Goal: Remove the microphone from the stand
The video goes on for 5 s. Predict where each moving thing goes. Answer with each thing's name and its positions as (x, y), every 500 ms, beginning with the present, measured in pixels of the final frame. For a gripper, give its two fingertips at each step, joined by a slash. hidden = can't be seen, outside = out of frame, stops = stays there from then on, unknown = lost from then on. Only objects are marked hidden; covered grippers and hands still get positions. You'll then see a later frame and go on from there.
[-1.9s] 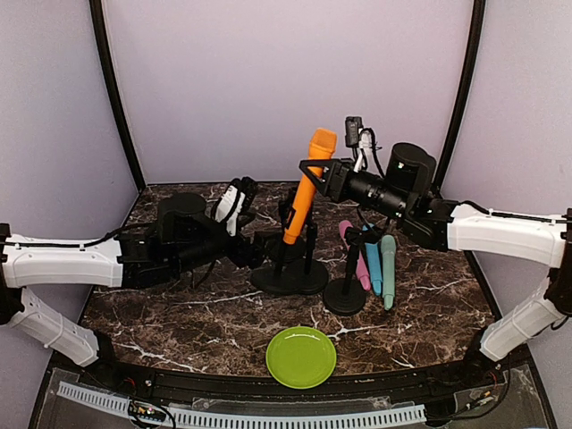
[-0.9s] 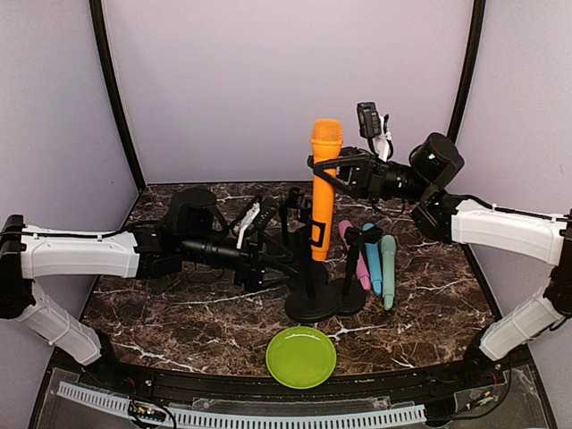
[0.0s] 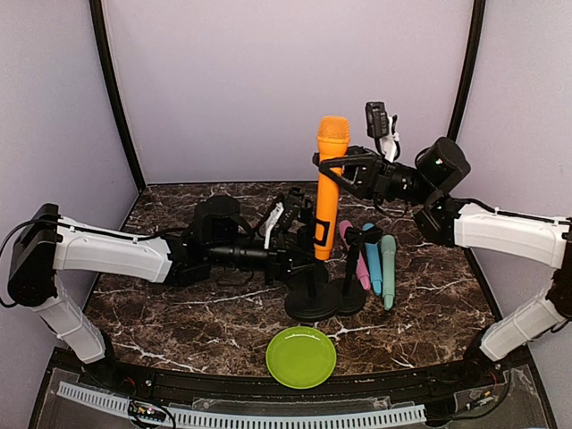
orange microphone: (329, 184) (313, 195) (303, 191) (298, 187) (303, 190) (312, 195) (314, 195) (312, 198) (312, 196) stops
black microphone stand: (311, 284) (292, 283) (282, 275) (279, 271) (283, 272) (292, 275) (292, 278) (290, 282) (290, 281) (288, 279) (282, 275)
left gripper: (317, 266)/(314, 259) (296, 269)/(293, 261) (286, 264)/(283, 256) (284, 260)/(281, 251) (289, 258)/(281, 245) (282, 259)/(267, 238) (290, 259)/(284, 243) (294, 258)/(291, 249) (295, 257)/(291, 249) (294, 254)/(290, 247) (291, 250)/(288, 243)
right gripper: (320, 166)/(315, 158) (333, 147)/(333, 138) (301, 144)/(310, 142) (275, 170)/(292, 167) (282, 177)/(298, 174) (292, 184)/(308, 180) (294, 184)/(308, 180) (291, 188)/(306, 183) (292, 187)/(306, 182) (293, 183)/(307, 180) (294, 178)/(309, 177)

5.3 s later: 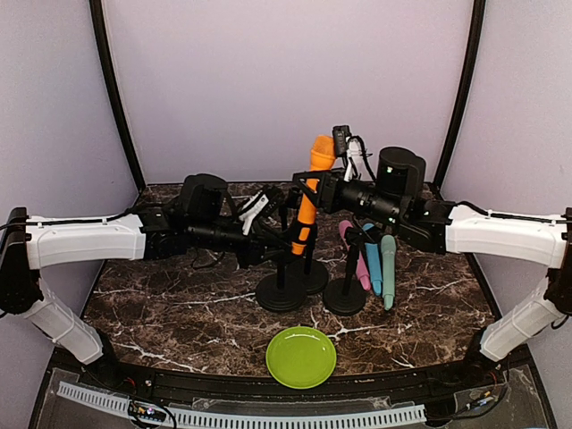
orange microphone: (312, 192) (313, 191) (315, 190) (317, 188) (321, 185) (323, 178) (324, 177) (348, 181) (384, 186) (410, 193) (410, 207)
black microphone stand: (282, 274) (283, 275) (284, 275) (283, 275) (281, 275) (279, 284) (276, 284) (269, 276) (262, 266) (257, 260) (260, 261)
left gripper: (291, 250)/(288, 243) (292, 251)/(288, 243) (293, 251)/(289, 244) (293, 252)/(289, 244) (291, 253)/(288, 246) (287, 261)/(285, 253) (283, 261)/(281, 253) (277, 254)/(275, 246) (271, 246)/(269, 238) (267, 240)/(264, 232) (268, 242)/(265, 234)
right gripper: (293, 177)/(308, 176) (295, 177)/(309, 175) (296, 176)/(310, 174) (299, 174)/(313, 171) (304, 167)/(318, 166) (304, 163)/(316, 160) (305, 162)/(317, 159) (332, 166)/(345, 163) (371, 170)/(385, 169) (400, 177)/(415, 177) (400, 192)/(414, 191)

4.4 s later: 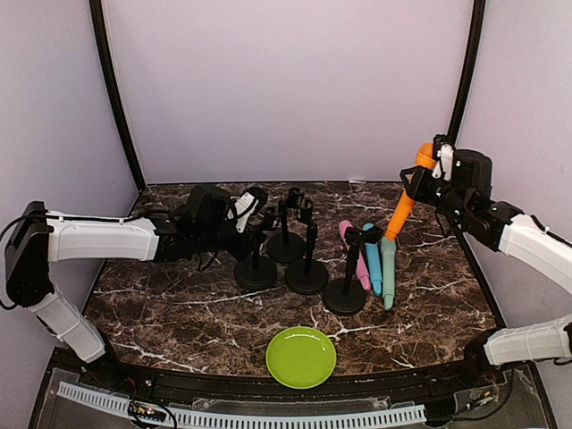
orange microphone: (410, 189) (410, 203) (409, 213) (409, 219) (416, 234) (411, 252) (405, 270) (403, 275) stops
left gripper: (266, 240)/(264, 231) (267, 241)/(265, 233) (269, 242)/(266, 234) (270, 241)/(267, 232) (263, 227)/(257, 218) (225, 213)/(222, 206) (187, 199)/(186, 193) (181, 201)/(179, 195) (184, 208)/(183, 202) (167, 218)/(165, 209) (144, 234)/(143, 220)
right gripper: (400, 173)/(415, 173) (400, 188)/(414, 187) (399, 199)/(413, 196) (399, 206)/(412, 203) (407, 221)/(419, 218) (403, 237)/(415, 230) (399, 253)/(410, 242) (398, 249)/(408, 237) (398, 238)/(408, 227) (417, 232)/(423, 219) (443, 237)/(447, 221)

